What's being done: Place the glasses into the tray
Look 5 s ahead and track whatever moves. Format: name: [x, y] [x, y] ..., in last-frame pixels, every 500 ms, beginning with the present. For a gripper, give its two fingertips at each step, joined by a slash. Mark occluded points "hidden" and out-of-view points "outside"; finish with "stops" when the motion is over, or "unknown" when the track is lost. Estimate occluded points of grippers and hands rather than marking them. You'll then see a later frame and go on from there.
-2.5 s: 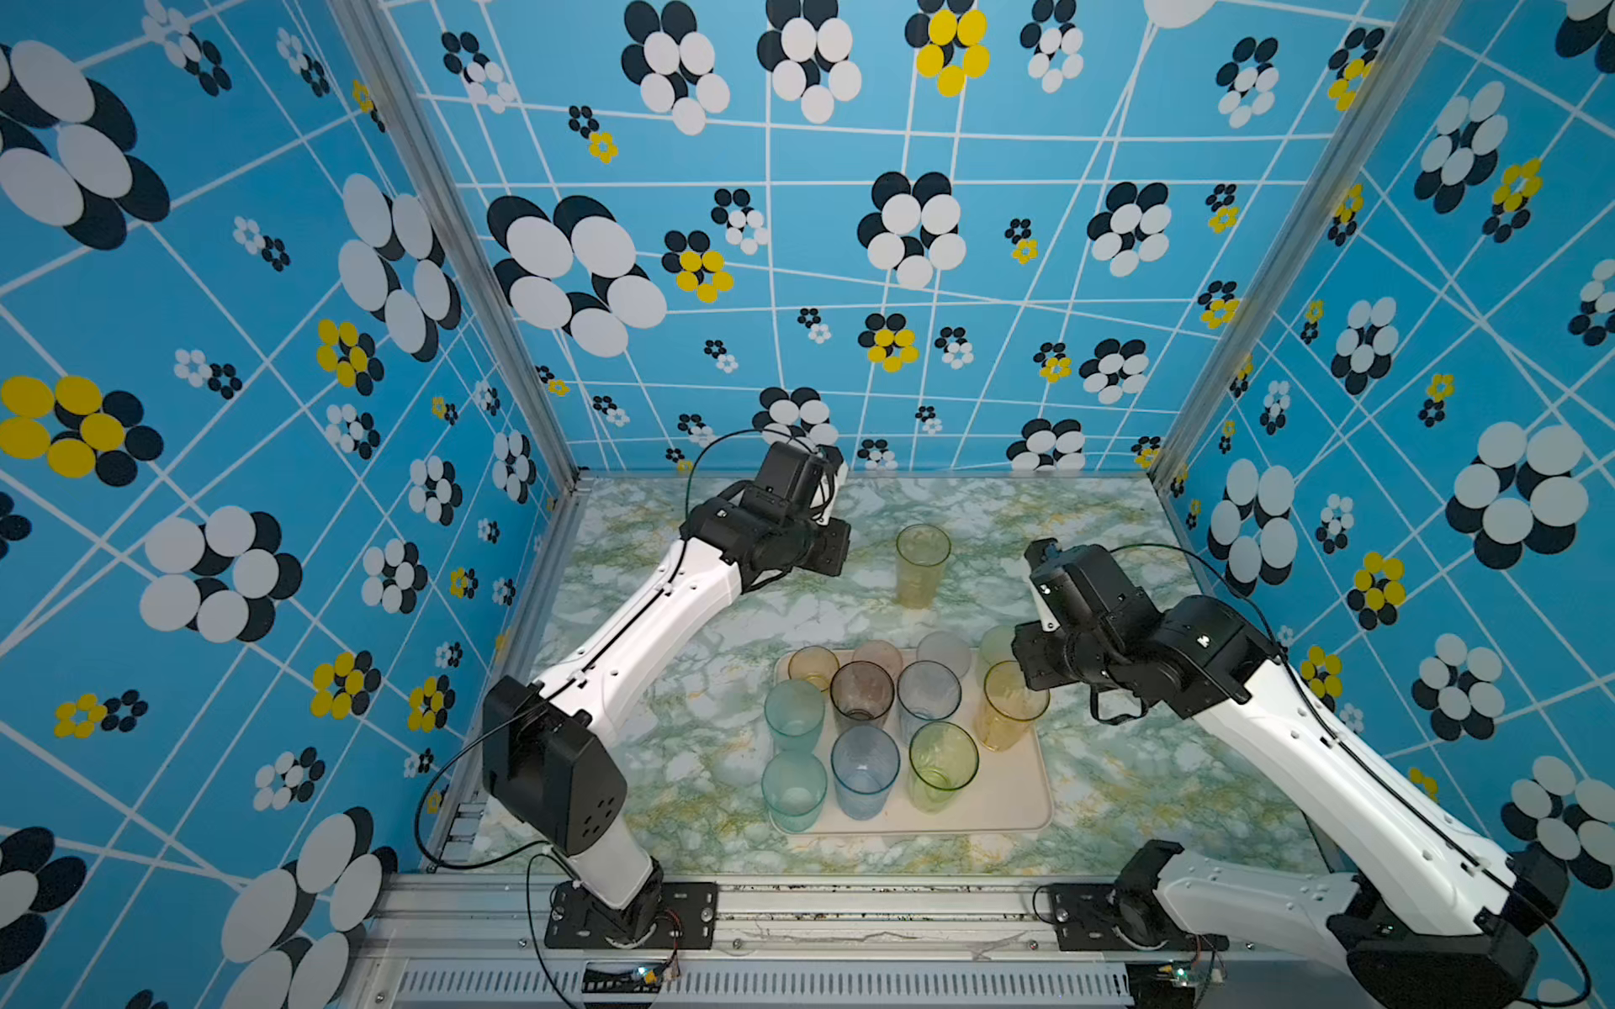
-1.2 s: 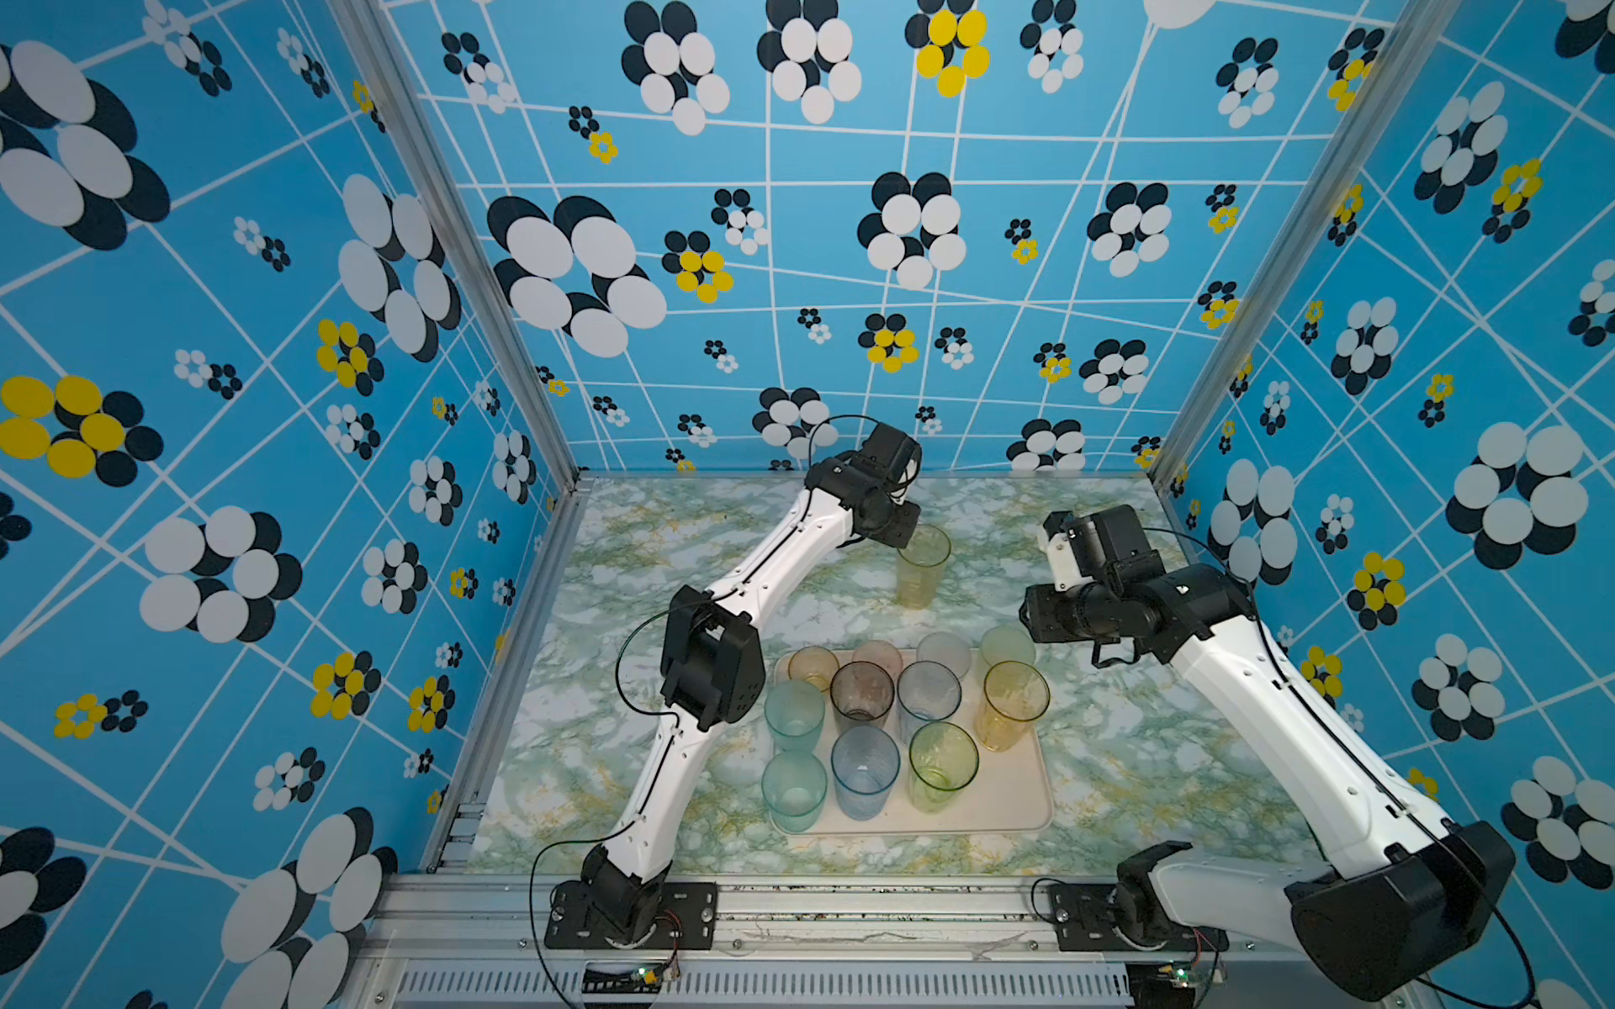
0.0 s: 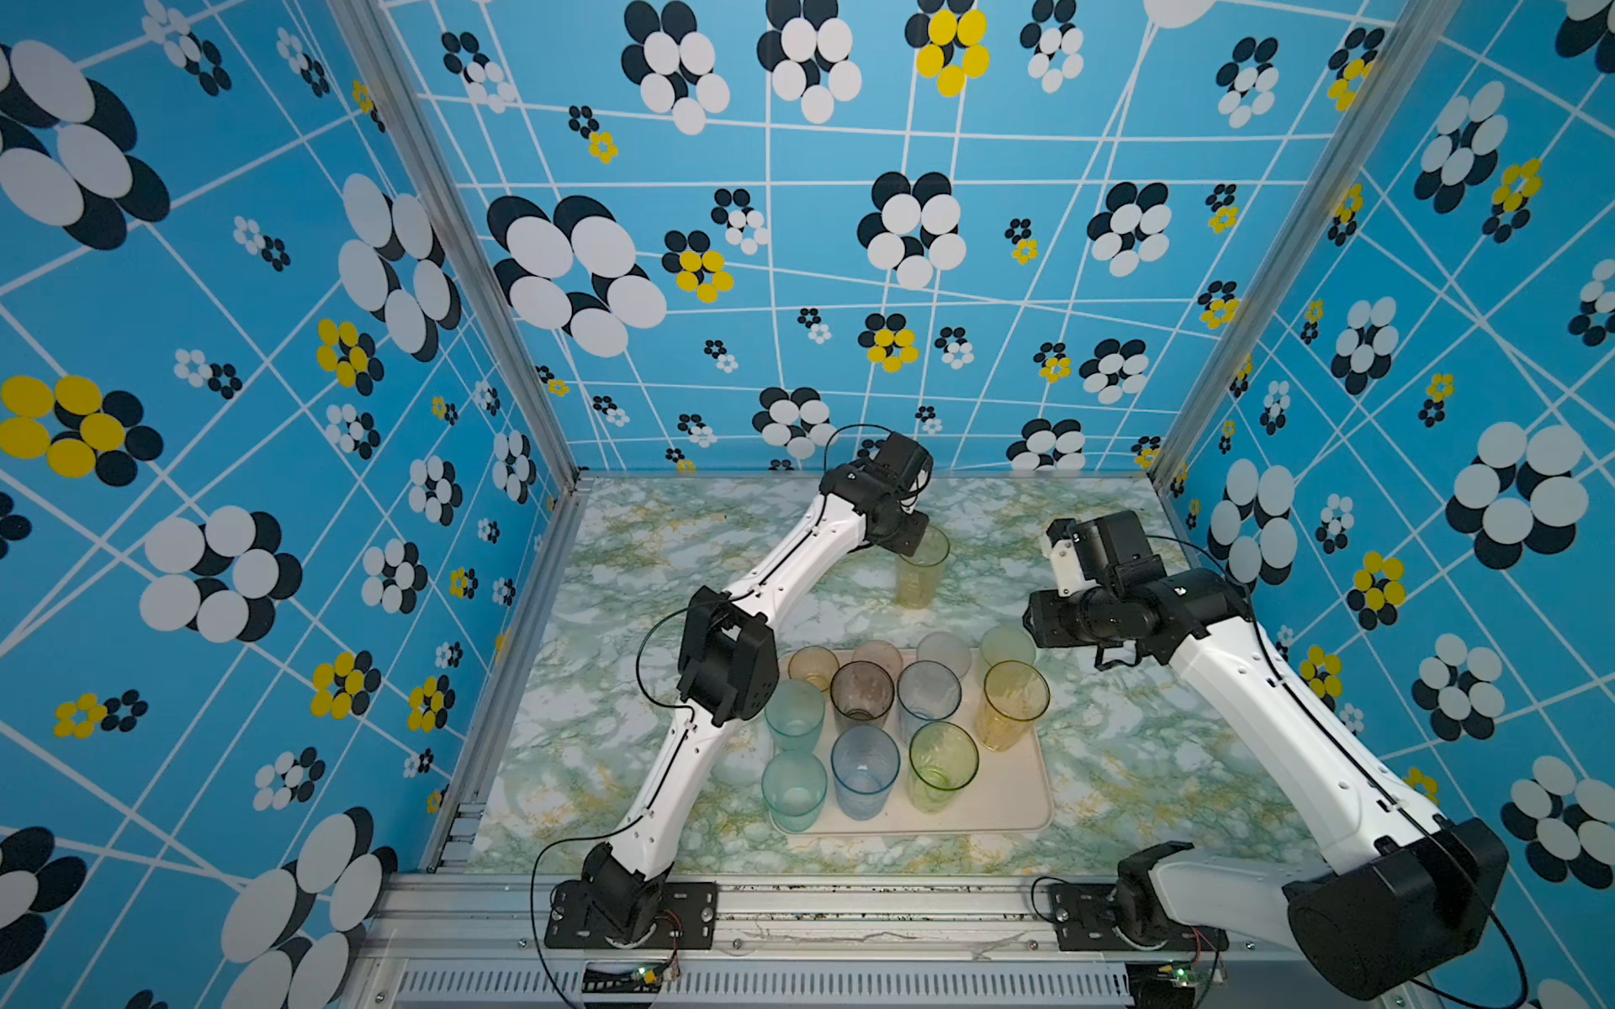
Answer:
tall amber glass: [921, 565] [921, 557] [921, 557] [918, 540] [935, 554] [954, 648] [1015, 758] [1023, 790] stops
robot's left gripper: [901, 535]/[906, 537] [903, 534]/[904, 535] [903, 533]/[904, 534] [896, 517]/[897, 517] [901, 494]/[902, 495] [940, 613]/[941, 615] [1014, 723]/[1015, 725] [1021, 747]/[1022, 748] stops
robot's right gripper: [1025, 621]/[1056, 619] [1025, 624]/[1055, 622] [1028, 633]/[1058, 631] [1053, 633]/[1085, 635] [1080, 620]/[1113, 627] [1079, 600]/[1108, 612] stops

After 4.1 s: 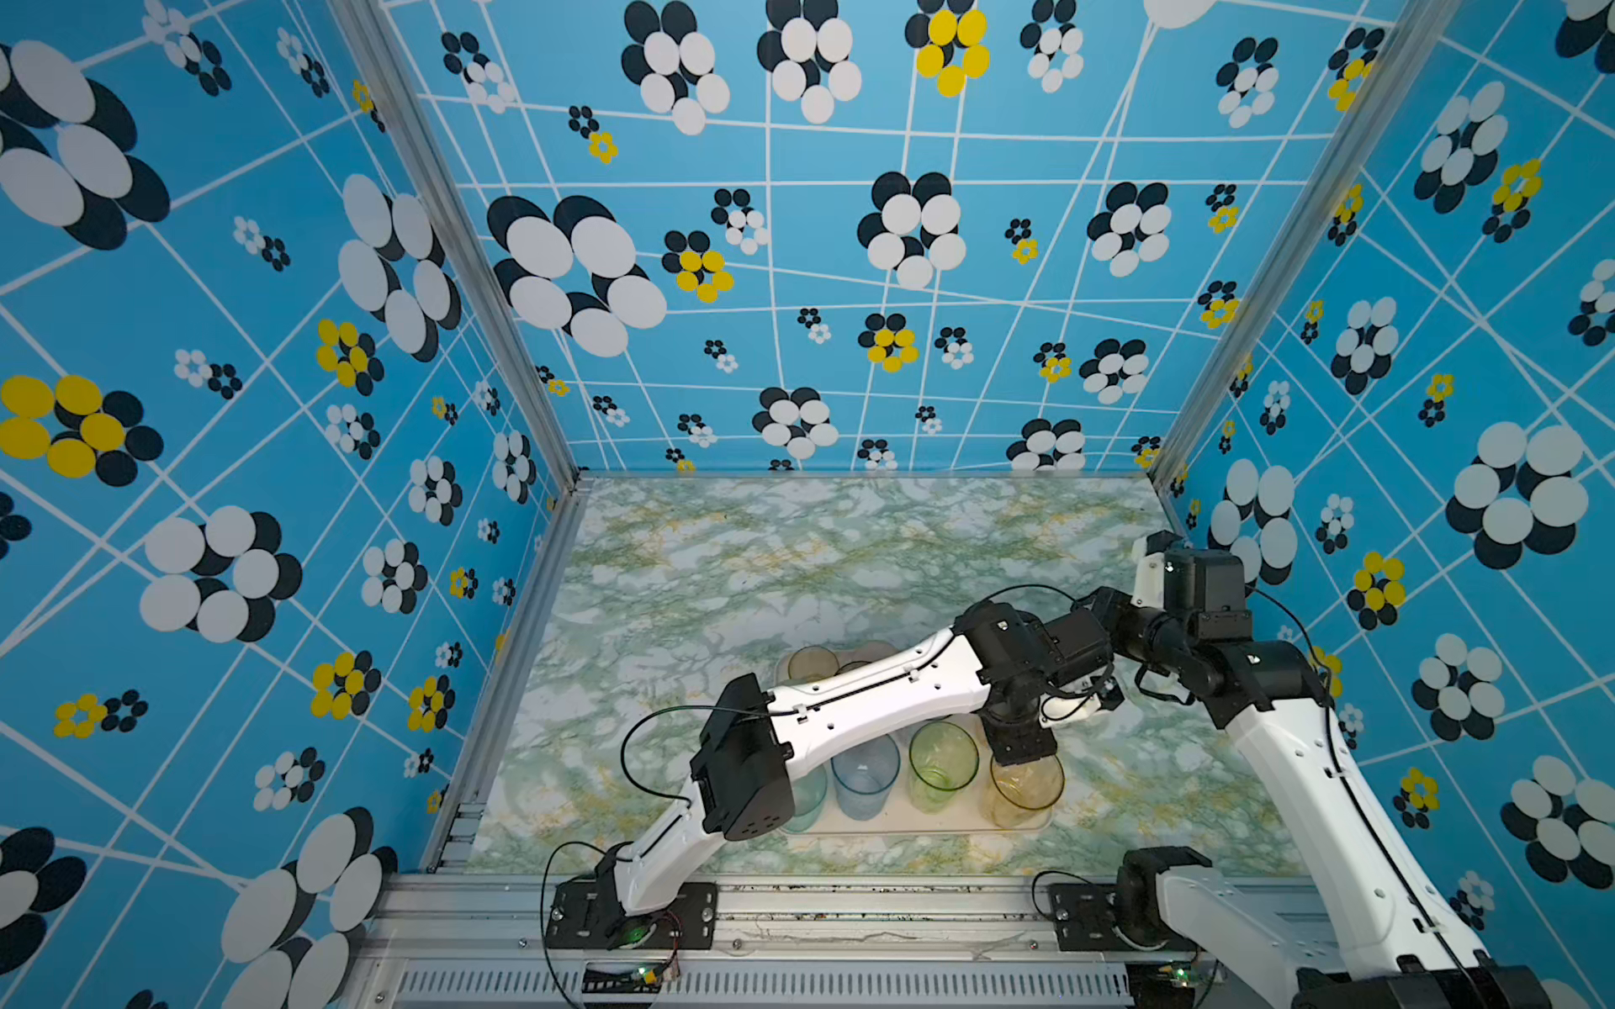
robot's left gripper: [1018, 743]/[1019, 744] [1022, 735]/[1023, 737] [1023, 736]/[1024, 737] [1020, 739]/[1021, 740] [1020, 738]/[1020, 740] [1017, 733]/[1017, 735] [1015, 729]/[1017, 734] [1017, 724]/[1019, 730] [1022, 723]/[1024, 730] [1002, 656]/[1005, 663] [902, 534]/[909, 540]
robot's right gripper: [1074, 606]/[1102, 617] [1072, 607]/[1100, 618] [1070, 605]/[1098, 616] [1070, 605]/[1098, 616] [1068, 609]/[1097, 619] [1068, 609]/[1096, 620] [1068, 609]/[1096, 620] [1068, 609]/[1096, 620] [1068, 609]/[1097, 620] [1068, 609]/[1097, 620] [1065, 564]/[1094, 576]

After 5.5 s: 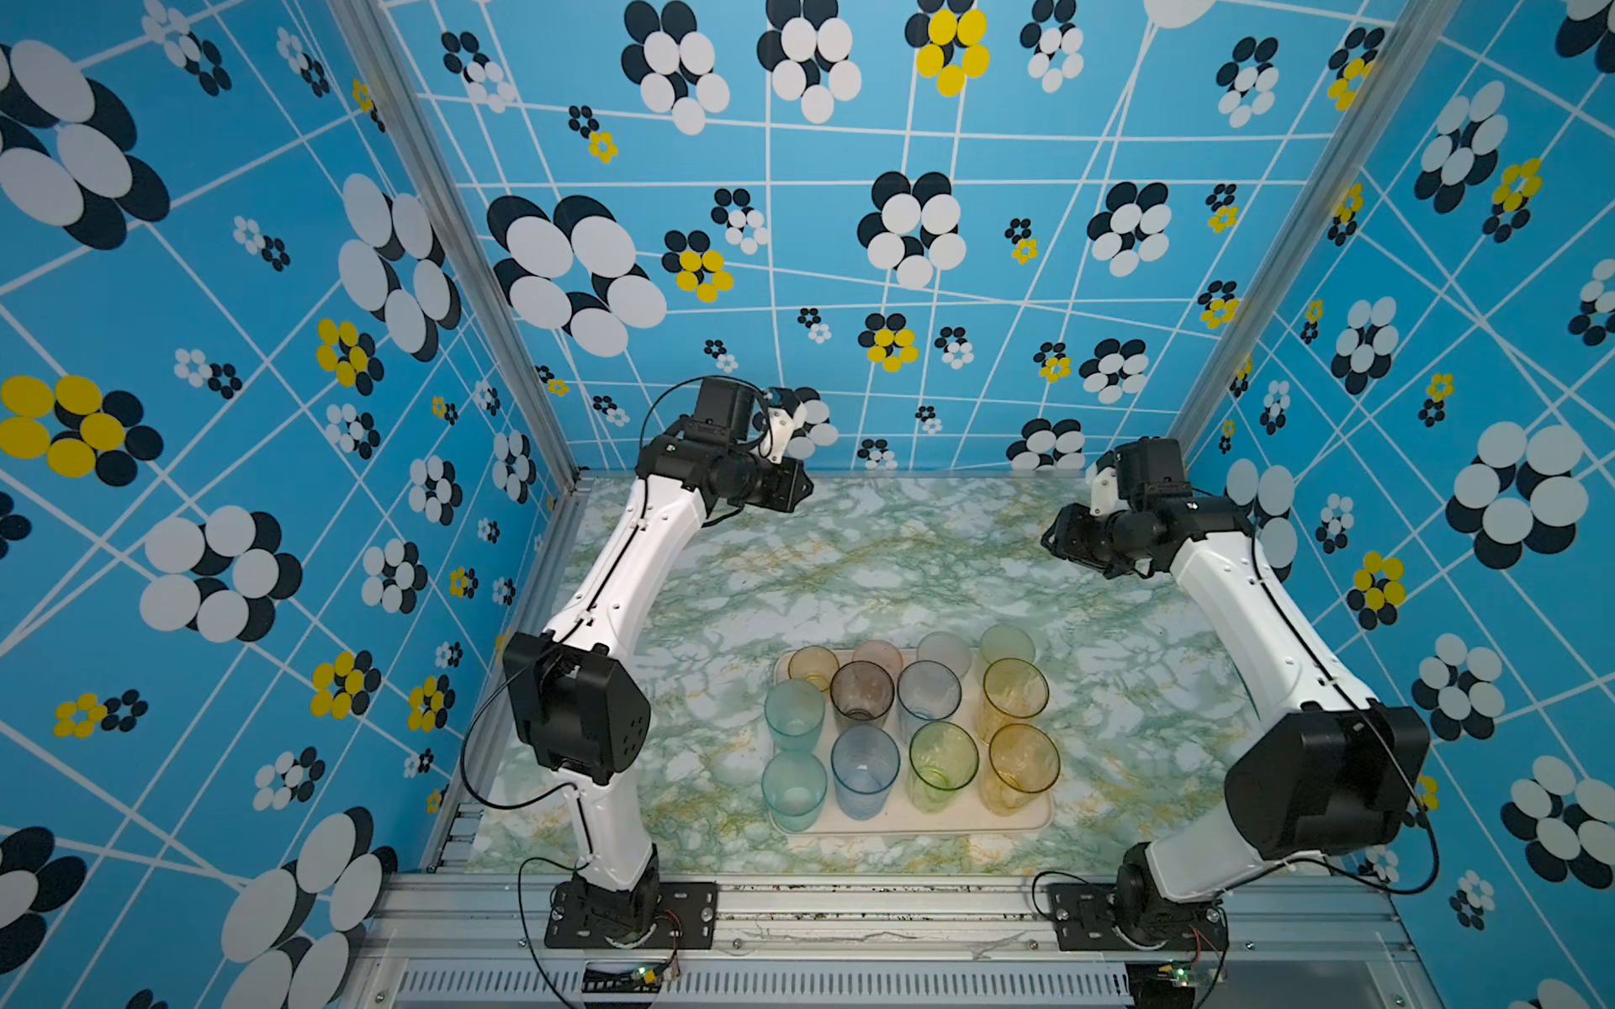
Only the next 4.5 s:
robot's left gripper: [805, 487]/[812, 489] [713, 482]/[721, 481] [665, 510]/[676, 508] [666, 588]/[684, 586] [635, 609]/[691, 602] [659, 620]/[716, 624] [659, 609]/[717, 614] stops
robot's right gripper: [1043, 541]/[1070, 550] [1020, 521]/[1044, 531] [1038, 535]/[1064, 546] [1040, 553]/[1067, 564] [1048, 568]/[1076, 579] [1076, 592]/[1110, 600] [1073, 602]/[1109, 607] [1072, 603]/[1111, 610] stops

